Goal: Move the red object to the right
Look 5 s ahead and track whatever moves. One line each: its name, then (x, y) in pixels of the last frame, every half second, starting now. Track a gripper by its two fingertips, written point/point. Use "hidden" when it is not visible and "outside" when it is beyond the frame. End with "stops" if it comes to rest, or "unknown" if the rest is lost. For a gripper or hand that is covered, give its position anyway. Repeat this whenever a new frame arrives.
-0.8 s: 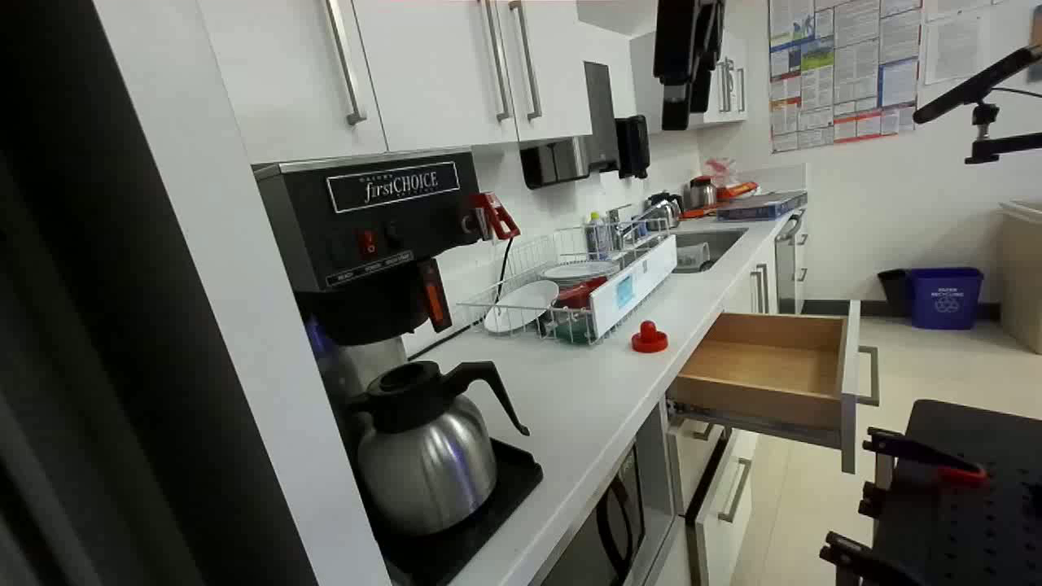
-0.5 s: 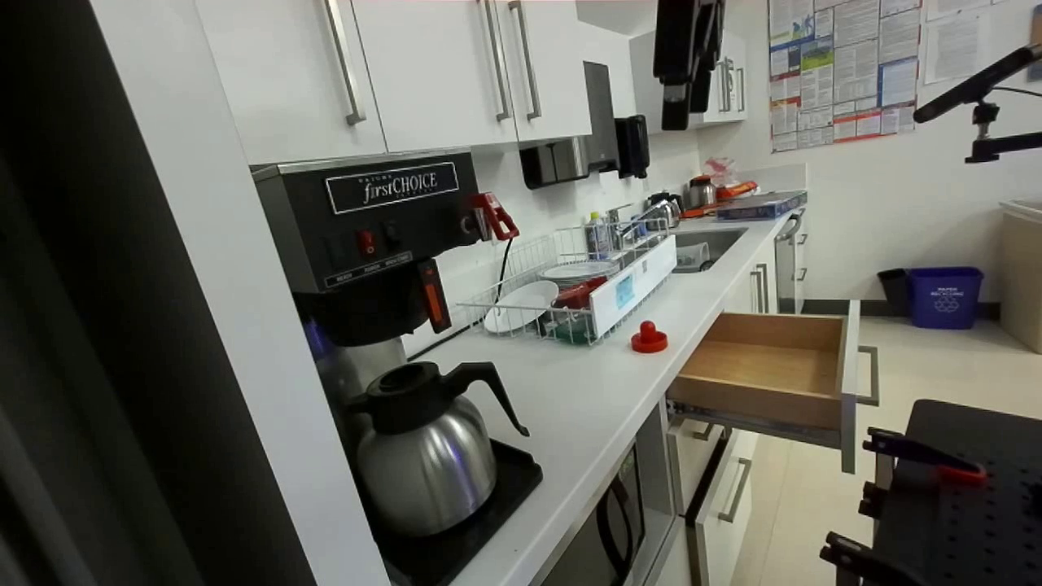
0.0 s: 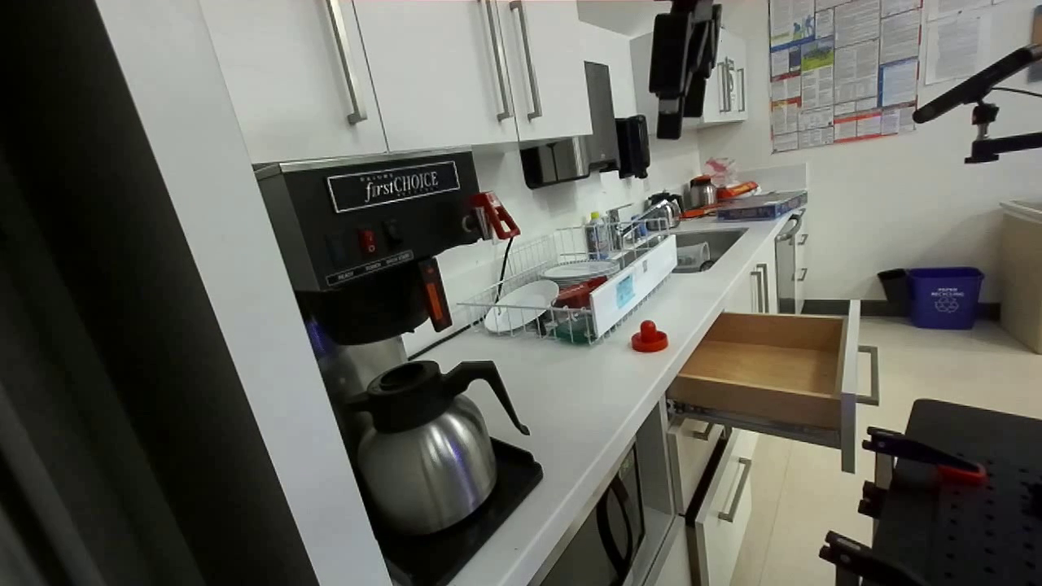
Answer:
gripper: (688, 118)/(669, 138) (715, 185)/(688, 204) (728, 208)/(700, 227) (730, 228)/(698, 244) (710, 265)/(676, 279) (675, 290)/(642, 303) (674, 291)/(641, 304) (670, 299)/(637, 313) (668, 309)/(637, 323) (668, 317)/(638, 331) (656, 328)/(644, 334)

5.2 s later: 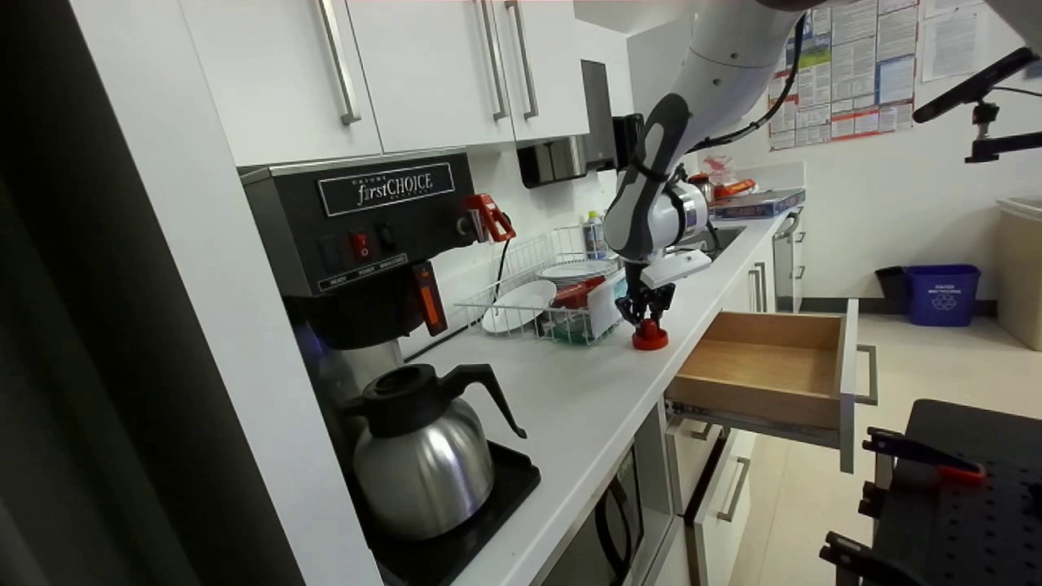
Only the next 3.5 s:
red air hockey pusher: (650, 335) (658, 319) (689, 290) (687, 293) stops
gripper: (655, 328)/(643, 334) (665, 312)/(651, 316) (696, 285)/(681, 288) (701, 294)/(686, 295) (695, 292)/(680, 292) (695, 290)/(661, 290) (699, 256)/(662, 260) (722, 231)/(683, 243)

